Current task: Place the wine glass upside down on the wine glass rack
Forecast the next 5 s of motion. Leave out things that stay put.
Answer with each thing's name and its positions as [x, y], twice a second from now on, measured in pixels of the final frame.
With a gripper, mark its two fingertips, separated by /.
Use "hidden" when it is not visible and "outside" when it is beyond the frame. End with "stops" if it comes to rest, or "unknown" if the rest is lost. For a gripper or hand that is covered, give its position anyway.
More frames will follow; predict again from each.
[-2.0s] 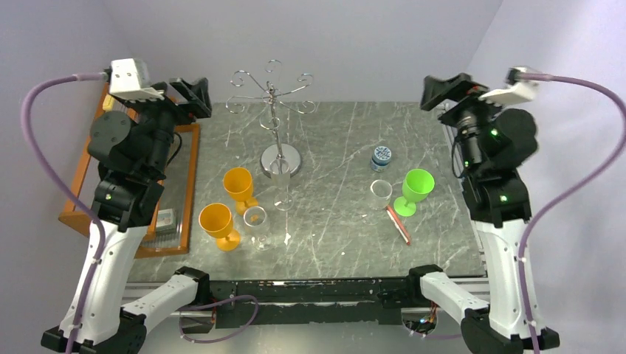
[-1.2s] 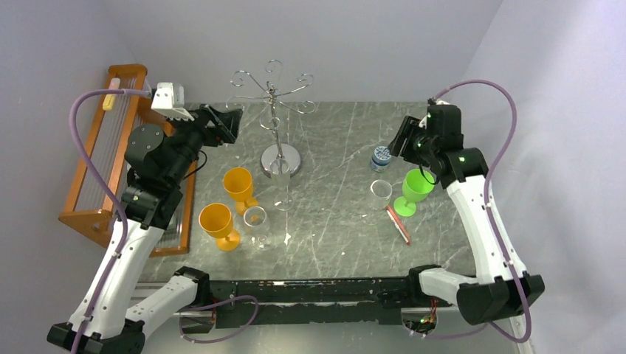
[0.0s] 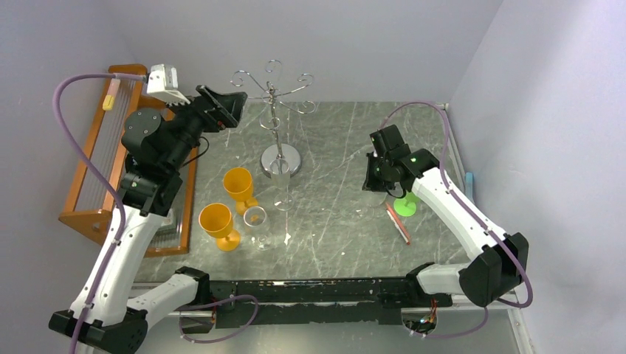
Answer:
clear wine glass: [372, 195] [365, 145] [376, 89] [387, 77] [375, 79] [370, 78] [367, 78] [357, 87] [344, 104] [345, 123] [344, 128]
robot's left gripper: [216, 96]/[243, 93] [249, 83]/[267, 76] [321, 102]/[331, 89] [345, 90]/[350, 71] [357, 72]/[357, 53] [358, 57]/[358, 43] [354, 50]/[354, 49] [346, 49]/[347, 49] [353, 73]/[354, 73] [361, 95]/[362, 97] [361, 103]/[362, 104]
robot's right gripper: [366, 188]/[366, 189] [365, 136]/[365, 136] [383, 96]/[383, 96] [396, 86]/[396, 86] [385, 91]/[385, 91] [384, 91]/[384, 91] [382, 95]/[382, 95] [383, 114]/[401, 116] [362, 121]/[381, 107] [343, 117]/[353, 108] [339, 114]/[339, 114]

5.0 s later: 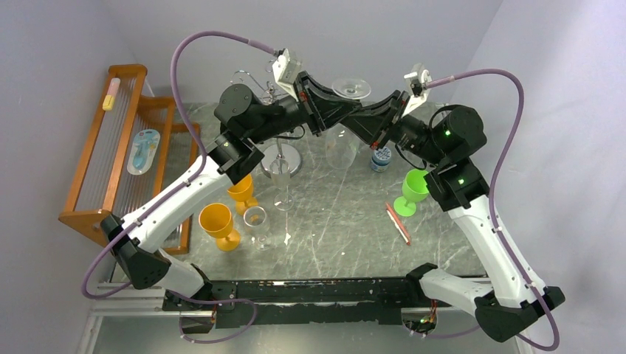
clear wine glass: [344, 128] [341, 125] [338, 118] [328, 117] [320, 120] [316, 121] [312, 124] stops
robot's left gripper: [361, 103]/[362, 104] [344, 93]/[358, 112] [287, 79]/[317, 89] [245, 80]/[278, 77] [251, 83]/[287, 81] [255, 85]/[291, 83] [260, 87]/[295, 85] [261, 88]/[296, 87] [261, 90]/[297, 88] [262, 94]/[297, 92] [260, 97]/[294, 94]
robot's right gripper: [339, 114]/[339, 114] [342, 111]/[342, 111] [339, 99]/[340, 99] [323, 102]/[323, 101] [314, 109]/[314, 108] [308, 112]/[308, 112] [301, 115]/[301, 114] [299, 116]/[299, 116] [302, 121]/[302, 121] [308, 116]/[308, 116] [305, 116]/[306, 114]

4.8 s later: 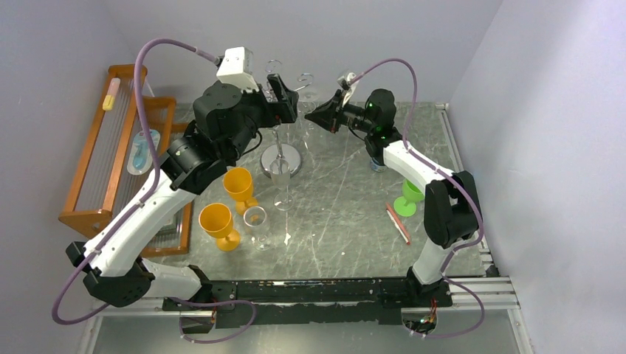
green wine glass: [414, 191] [414, 191] [414, 191] [414, 191] [414, 191] [412, 190] [419, 170] [414, 124] [390, 86] [375, 80] [372, 78]
robot's left gripper: [261, 96]/[296, 94] [258, 98]/[292, 96] [263, 103]/[297, 110] [287, 122]/[316, 136] [294, 125]/[321, 139] [297, 125]/[324, 138] [304, 121]/[331, 131] [306, 118]/[333, 117] [323, 100]/[344, 94] [332, 88]/[338, 69] [341, 64]/[343, 49]
robot's right gripper: [306, 114]/[307, 113] [304, 119]/[309, 112] [321, 129]/[331, 122] [373, 139]/[391, 144] [402, 178]/[419, 186] [403, 176]/[404, 177] [410, 165]/[410, 165] [423, 115]/[423, 115] [403, 89]/[403, 89] [399, 86]/[399, 86] [395, 90]/[395, 90]

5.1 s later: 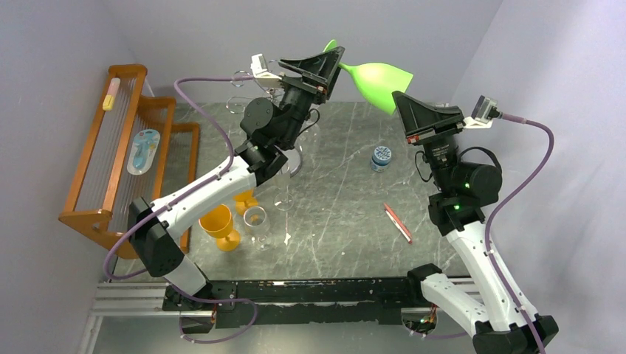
green wine glass: [372, 78] [371, 72] [367, 71] [365, 70] [354, 80] [349, 103] [347, 123] [352, 123] [358, 111] [349, 89] [320, 72]
robot's left gripper: [340, 61]/[342, 47] [338, 57]/[338, 41] [341, 51]/[344, 41] [341, 44]/[341, 43] [339, 52]/[340, 52] [351, 85]/[352, 86] [356, 107]/[357, 108] [353, 115]/[357, 121] [318, 104]/[342, 126] [274, 89]/[308, 103] [263, 101]/[297, 110]
robot's right gripper: [395, 90]/[395, 90] [395, 81]/[395, 81] [391, 79]/[391, 79] [391, 82]/[391, 82] [392, 99]/[397, 103] [387, 90]/[396, 94] [358, 103]/[362, 107] [359, 110]/[359, 110] [367, 96]/[367, 96] [351, 76]/[351, 76] [317, 57]/[317, 57]

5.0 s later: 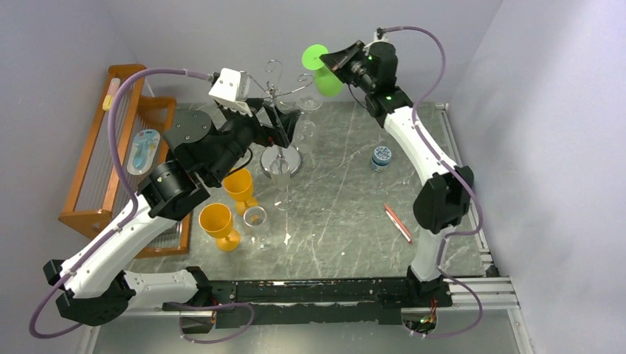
green wine glass: [323, 71] [297, 80] [300, 88] [305, 91] [313, 89] [314, 89] [310, 92] [307, 97] stops
robot's left gripper: [264, 100]/[298, 110] [260, 104]/[294, 113] [258, 109]/[292, 118] [256, 110]/[289, 118] [256, 110]/[289, 118] [256, 111]/[288, 118] [255, 111]/[287, 117] [255, 111]/[288, 118] [287, 120]/[313, 141] [286, 149]/[310, 162] [283, 163]/[301, 172]
robot's right gripper: [322, 56]/[322, 56] [294, 64]/[294, 64] [295, 73]/[295, 73] [300, 73]/[300, 73] [308, 69]/[308, 69] [309, 66]/[309, 66] [304, 66]/[310, 71] [314, 64]/[324, 71] [354, 102]/[366, 109] [357, 156]/[367, 160] [349, 170]/[356, 174]

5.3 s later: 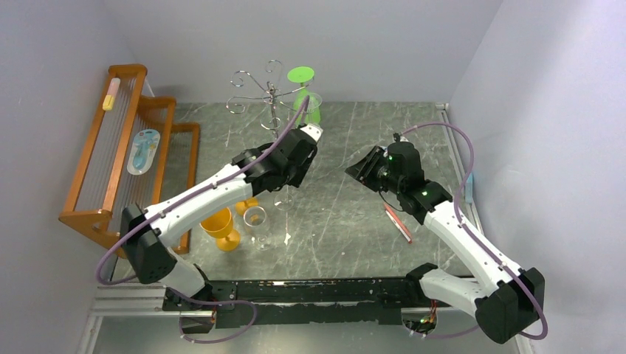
clear champagne flute: [281, 183] [283, 180] [299, 169] [308, 172] [316, 173] [323, 171] [331, 165] [344, 157] [349, 148] [320, 140] [291, 142]
robot's left gripper: [286, 167]/[298, 174] [290, 175]/[291, 175] [306, 169]/[307, 169] [323, 174]/[324, 174] [328, 172]/[328, 172] [325, 175]/[326, 175] [312, 172]/[328, 186] [292, 144]/[317, 163] [296, 112]/[327, 126] [253, 98]/[284, 101] [218, 102]/[250, 99]
robot's right gripper: [347, 170]/[354, 175] [342, 174]/[348, 179] [335, 182]/[338, 198] [345, 175]/[341, 192] [341, 169]/[338, 178] [338, 168]/[337, 168] [343, 159]/[343, 159] [361, 144]/[361, 144] [349, 136]/[349, 136] [317, 132]/[317, 131] [291, 129]/[292, 129]

